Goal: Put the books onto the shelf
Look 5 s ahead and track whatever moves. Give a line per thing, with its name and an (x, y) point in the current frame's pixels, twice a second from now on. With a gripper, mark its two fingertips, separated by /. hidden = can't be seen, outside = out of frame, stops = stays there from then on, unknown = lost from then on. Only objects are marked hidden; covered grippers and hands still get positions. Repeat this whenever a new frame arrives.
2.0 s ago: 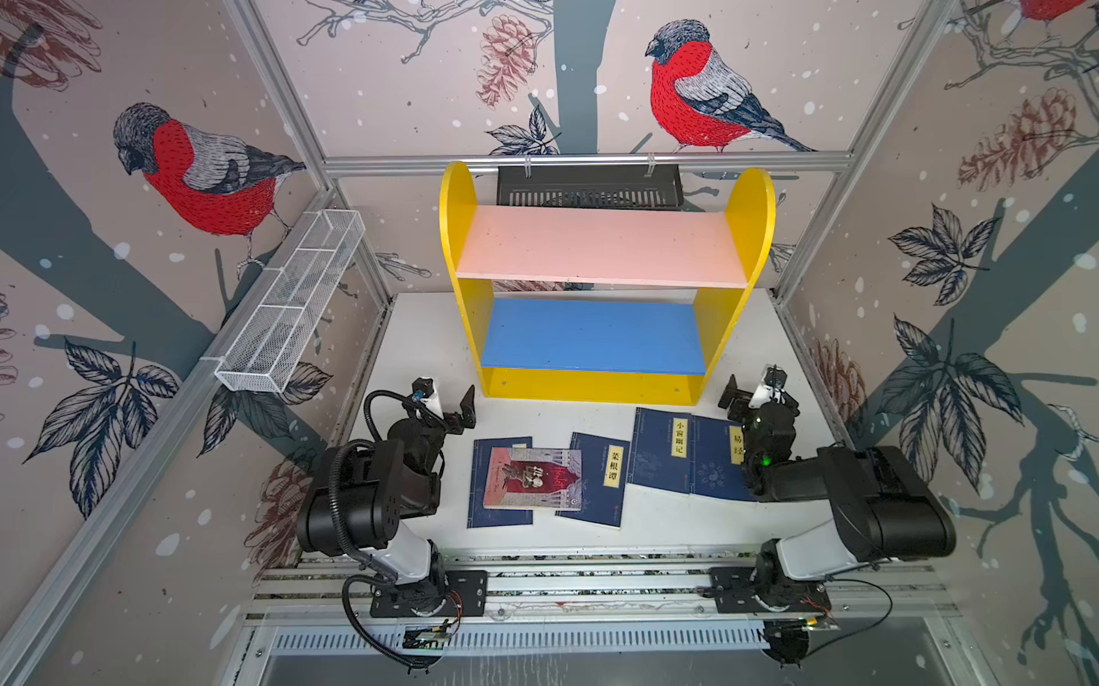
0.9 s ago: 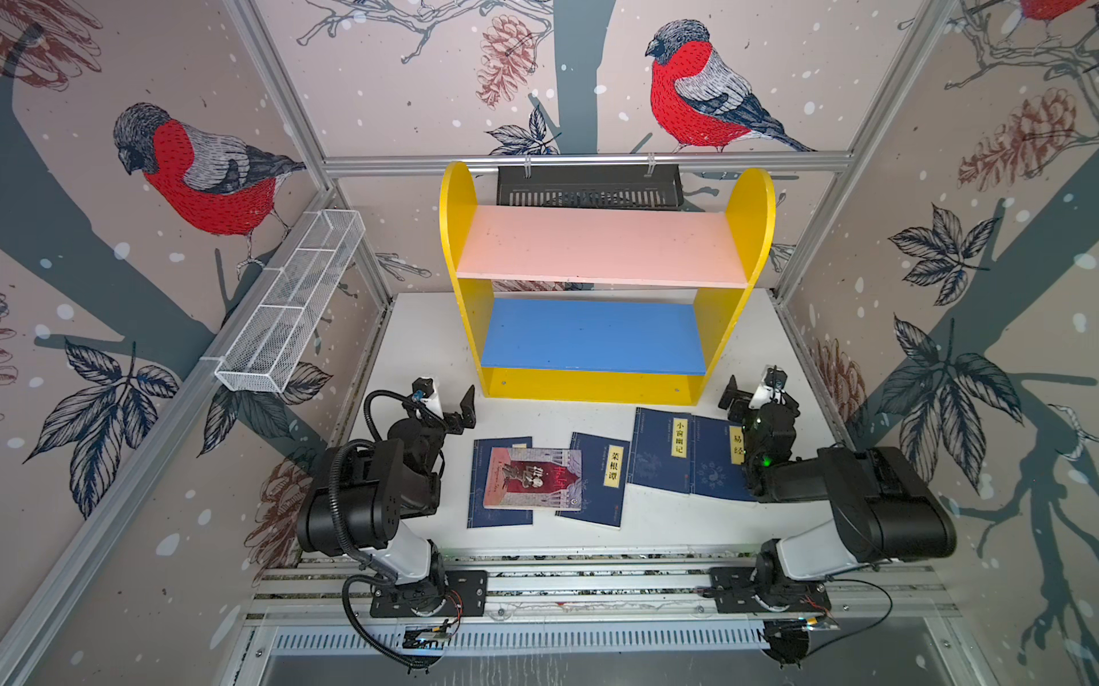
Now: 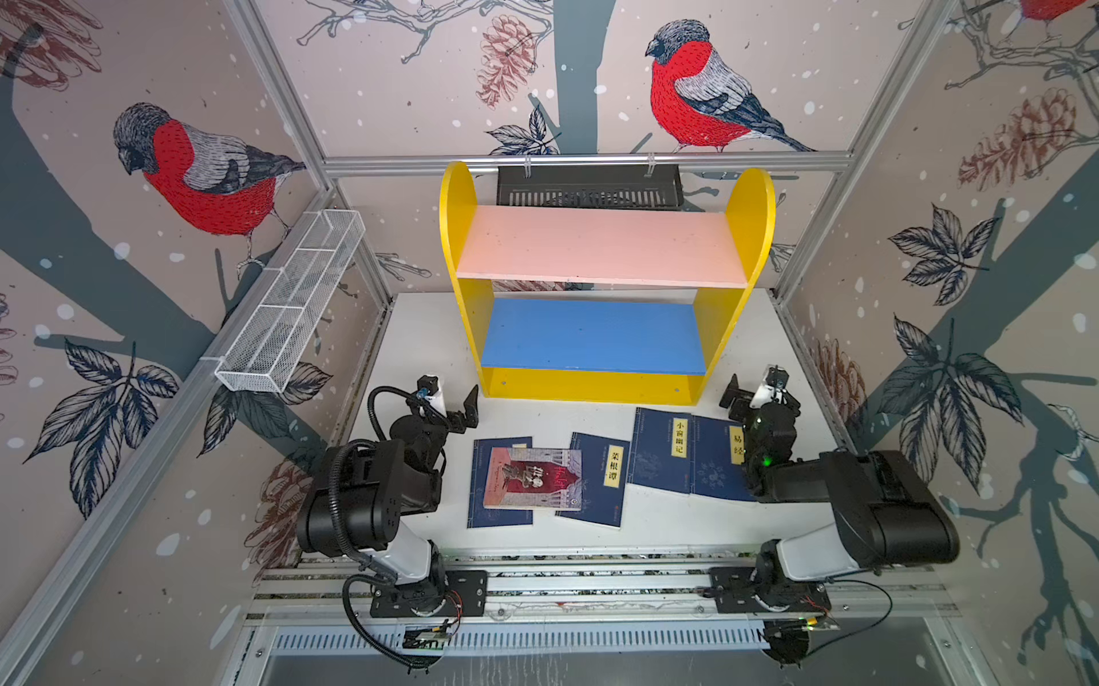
robot's left gripper: (437, 382)/(477, 387) (435, 374)/(476, 381) (433, 357)/(473, 363) (449, 383)/(485, 383) (469, 420)/(495, 406) (474, 445)/(499, 428) (487, 450)/(512, 436) (482, 442)/(508, 429) (482, 455)/(508, 441) stops
robot's right gripper: (735, 377)/(779, 388) (749, 354)/(791, 378) (699, 403)/(740, 426) (611, 459)/(648, 461) (564, 479)/(596, 477) (563, 487)/(591, 488) (560, 484)/(579, 487) (567, 462)/(580, 466) (559, 511)/(580, 513) (532, 510)/(552, 514) (531, 485)/(551, 491)

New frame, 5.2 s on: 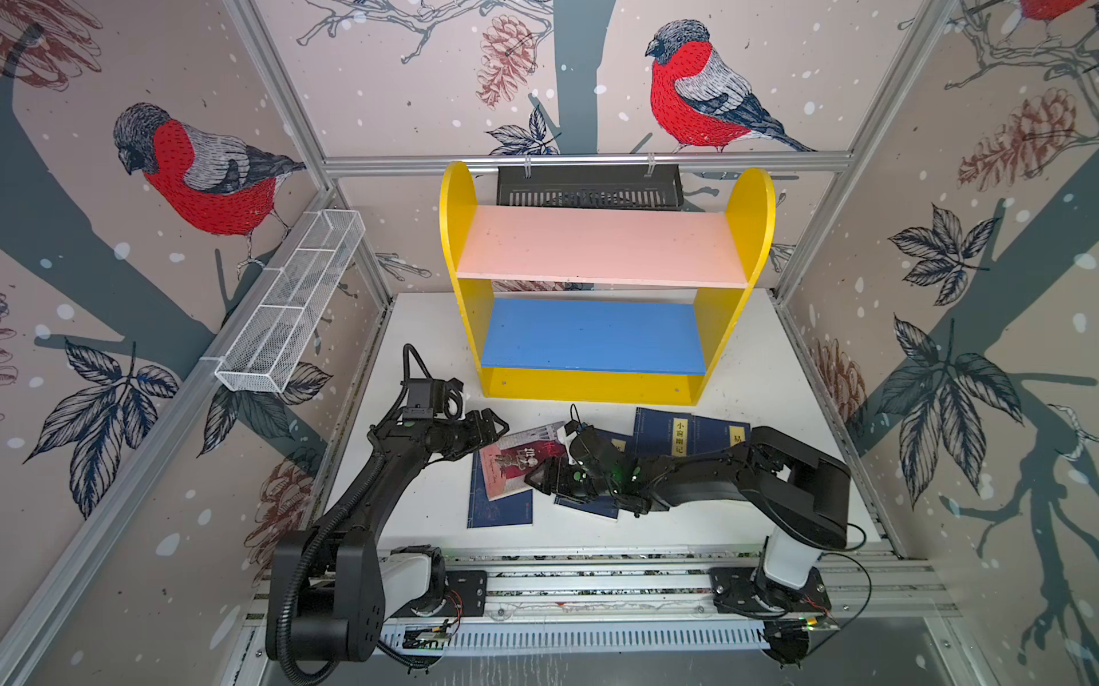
robot's left gripper: (483, 440)/(508, 428) (481, 433)/(506, 423) (484, 440)/(509, 429) (488, 441)/(511, 430) (491, 426)/(513, 418) (483, 436)/(507, 427) (490, 437)/(512, 428) (495, 436)/(517, 428) (492, 415)/(517, 408) (480, 412)/(504, 403) (482, 417)/(502, 407)
robot's right gripper: (526, 479)/(546, 486) (525, 483)/(547, 489) (526, 472)/(547, 482) (531, 461)/(549, 472) (534, 454)/(549, 466) (531, 454)/(545, 466) (530, 450)/(542, 461) (538, 452)/(542, 457) stops

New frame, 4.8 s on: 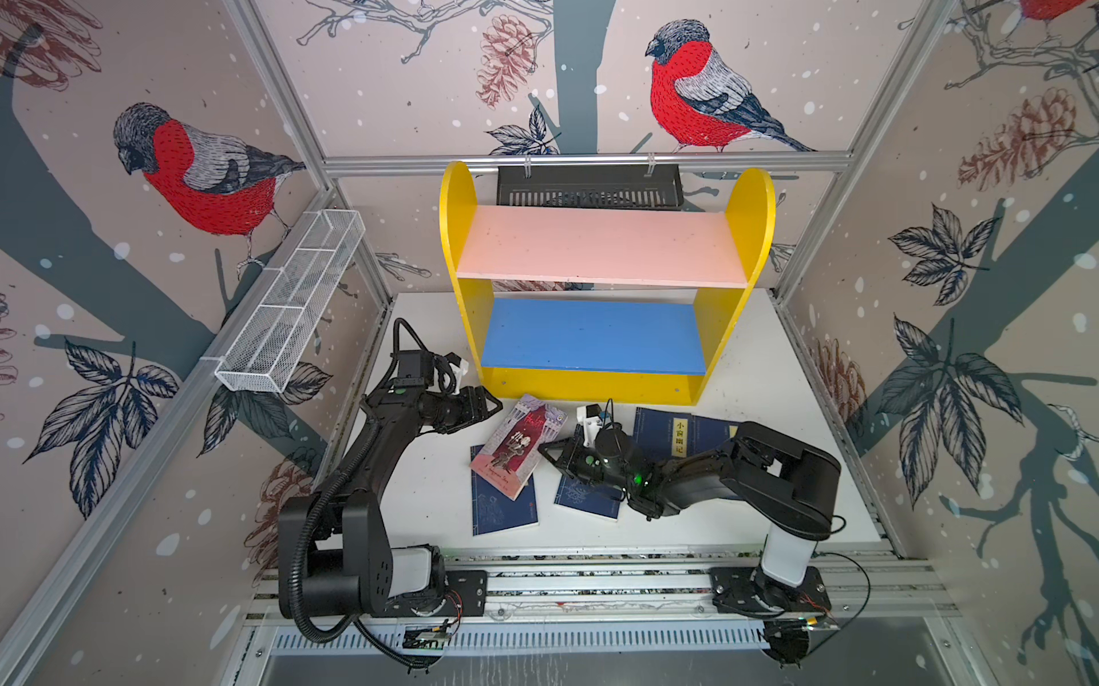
pink illustrated book: (519, 446) (515, 447) (511, 445) (505, 436) (506, 406) (511, 362) (508, 343) (509, 336) (512, 342) (515, 344) (562, 354)
robot's left gripper: (479, 415)/(501, 406) (485, 416)/(504, 407) (498, 414)/(511, 407) (510, 408)/(511, 408) (510, 377)/(511, 377) (502, 322)/(503, 322) (485, 298)/(486, 297) (491, 300)/(491, 299) (492, 309)/(492, 308) (491, 319)/(492, 314) (491, 334)/(496, 334)
robot's right gripper: (539, 448)/(540, 449) (537, 448)/(538, 448) (537, 442)/(538, 443) (534, 439)/(538, 441) (573, 419)/(578, 419) (576, 428)/(584, 422) (531, 423)/(546, 417) (519, 413)/(530, 405) (521, 387)/(523, 384) (527, 380)/(527, 380) (596, 377)/(596, 377)

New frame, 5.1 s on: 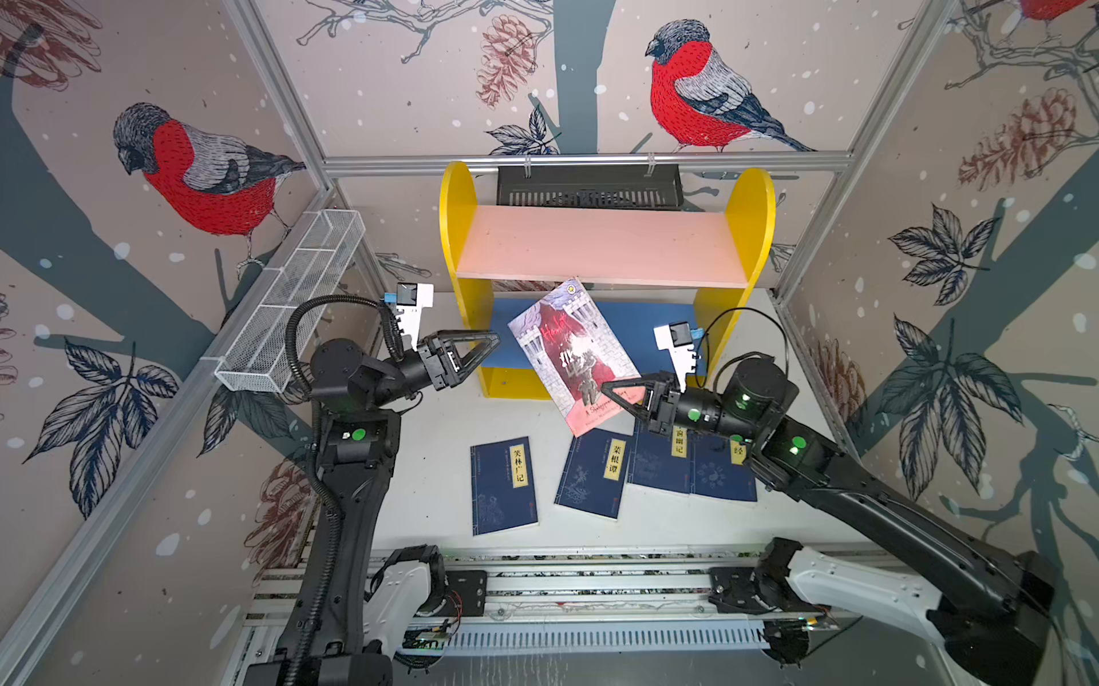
pink illustrated book: (574, 357) (577, 405) (569, 393) (561, 380) (555, 365) (549, 347) (544, 330) (564, 284) (570, 250) (557, 239) (545, 241)
robot's left gripper: (492, 333)/(497, 337) (502, 345)/(503, 361) (523, 374)/(520, 386) (523, 379)/(522, 380) (516, 337)/(516, 338) (511, 329)/(511, 328) (505, 326)/(505, 326) (482, 320)/(484, 317) (450, 295)/(464, 296) stops
robot's right gripper: (603, 387)/(604, 386) (611, 426)/(611, 424) (594, 427)/(594, 426) (586, 411)/(590, 398) (608, 391)/(611, 381) (582, 381)/(586, 375) (582, 358)/(583, 358) (598, 323)/(599, 323) (603, 273)/(604, 274) (584, 258)/(585, 259) (573, 253)/(574, 255)

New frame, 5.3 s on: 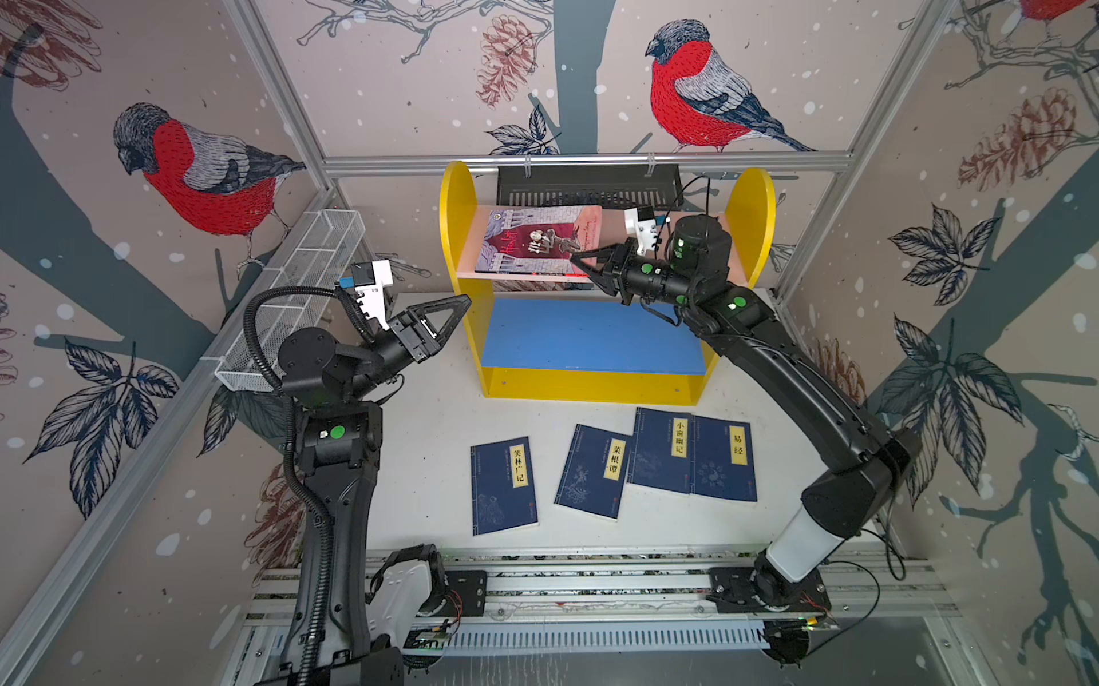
robot's left gripper: (460, 303)/(467, 298) (460, 302)/(467, 298) (468, 301)/(474, 298) (517, 300)/(527, 301) (540, 290)/(555, 292) (537, 283)/(554, 284) (465, 243)/(488, 243) (468, 254)/(488, 251) (466, 261)/(485, 257) (467, 265)/(483, 261) (477, 283)/(492, 278)
robot's right gripper: (572, 258)/(573, 260) (568, 263)/(569, 266) (560, 256)/(564, 272) (564, 250)/(570, 271) (565, 249)/(571, 271) (569, 259)/(573, 272) (572, 263)/(573, 266) (560, 260)/(561, 263) (553, 255)/(555, 260) (550, 248)/(556, 266) (553, 244)/(563, 267)

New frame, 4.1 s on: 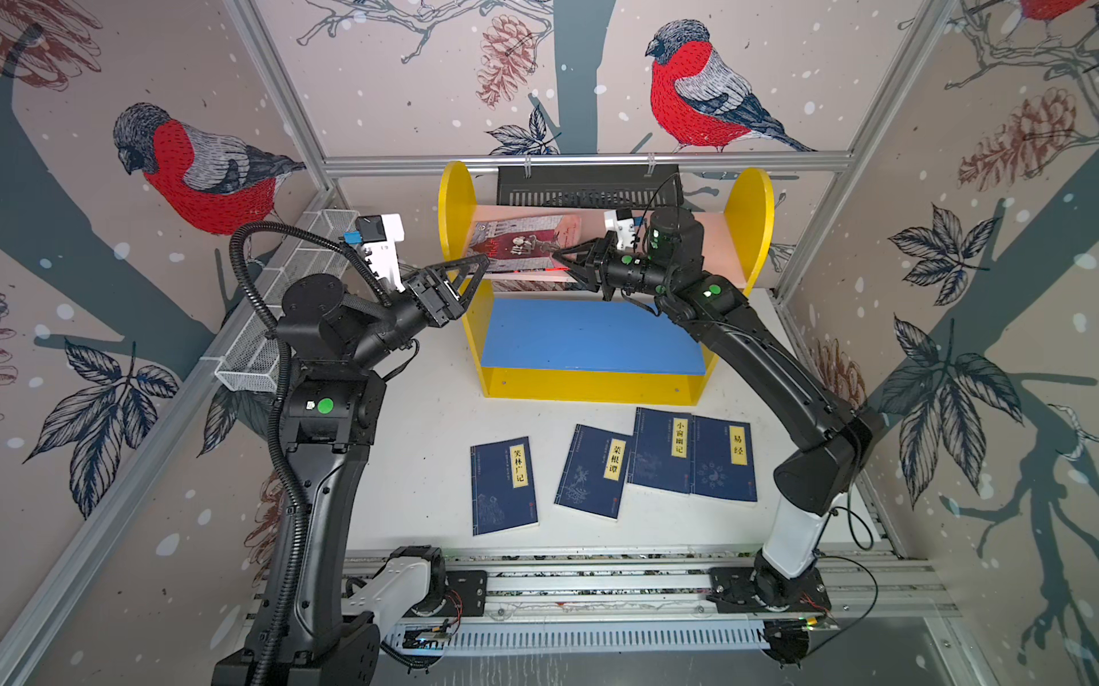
robot's left gripper: (467, 263)/(485, 258) (469, 267)/(485, 263) (481, 287)/(495, 282) (506, 288)/(520, 285) (512, 281)/(528, 277) (499, 273)/(518, 271) (471, 275)/(496, 270) (470, 278)/(494, 273) (413, 245)/(441, 241) (435, 281)/(457, 275) (441, 289)/(461, 285)
robot's right gripper: (553, 255)/(555, 260) (550, 247)/(557, 266) (554, 244)/(564, 267) (553, 242)/(565, 267) (564, 242)/(580, 266) (572, 245)/(592, 264) (557, 247)/(576, 264) (555, 245)/(574, 262) (574, 243)/(597, 256) (558, 288)/(582, 291) (541, 286)/(564, 289)

